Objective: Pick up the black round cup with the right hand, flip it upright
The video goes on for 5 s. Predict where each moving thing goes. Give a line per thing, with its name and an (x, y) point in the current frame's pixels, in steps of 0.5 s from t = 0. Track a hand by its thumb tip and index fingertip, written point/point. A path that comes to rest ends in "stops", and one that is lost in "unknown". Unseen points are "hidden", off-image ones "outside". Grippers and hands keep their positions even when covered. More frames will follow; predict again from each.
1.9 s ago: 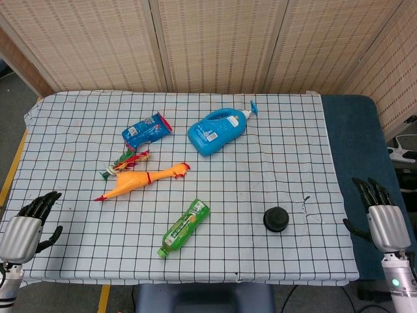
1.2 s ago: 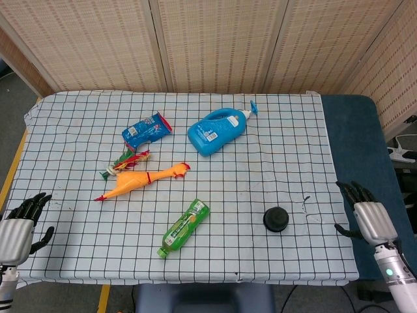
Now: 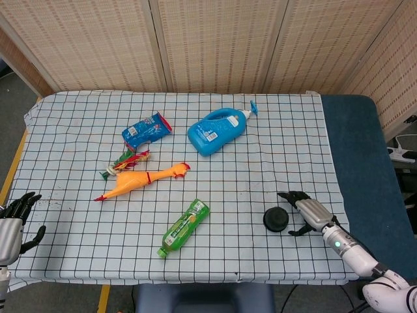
black round cup: (277, 218) (277, 218) (277, 218) (277, 218) (277, 218) (279, 211) (282, 197) (313, 187) (315, 184) (304, 184) (312, 181)
black round dice tray: (276, 220) (276, 220) (276, 220) (276, 220) (276, 220) (278, 212) (282, 198) (314, 188) (315, 185) (304, 185) (312, 183)
right robot hand: (289, 232)/(278, 194) (281, 235)/(268, 196) (275, 235)/(261, 197) (273, 234)/(259, 197) (273, 232)/(264, 209) (273, 225)/(266, 201) (274, 211)/(272, 184) (304, 200)/(303, 172) (305, 198)/(305, 171) (294, 199)/(295, 171) (302, 195)/(303, 169)

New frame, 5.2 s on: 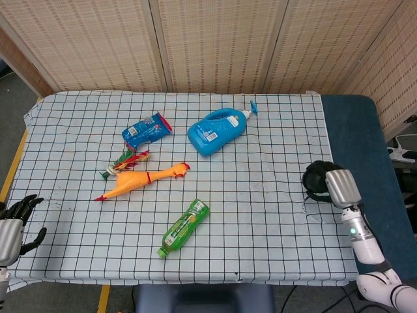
black round cup: (317, 179) (310, 185) (312, 186) (311, 190) (306, 200) (302, 207) (300, 205) (300, 205) (311, 199) (327, 194) (332, 194)
black round dice tray: (317, 181) (308, 186) (310, 186) (311, 191) (306, 201) (301, 208) stops
right robot hand: (307, 192)/(308, 168) (298, 198)/(297, 172) (301, 199)/(299, 173) (304, 203)/(300, 179) (301, 213)/(295, 189) (298, 221)/(291, 194) (302, 218)/(292, 188) (305, 217)/(297, 191) (314, 211)/(310, 187) (328, 205)/(328, 181) (334, 205)/(335, 175)

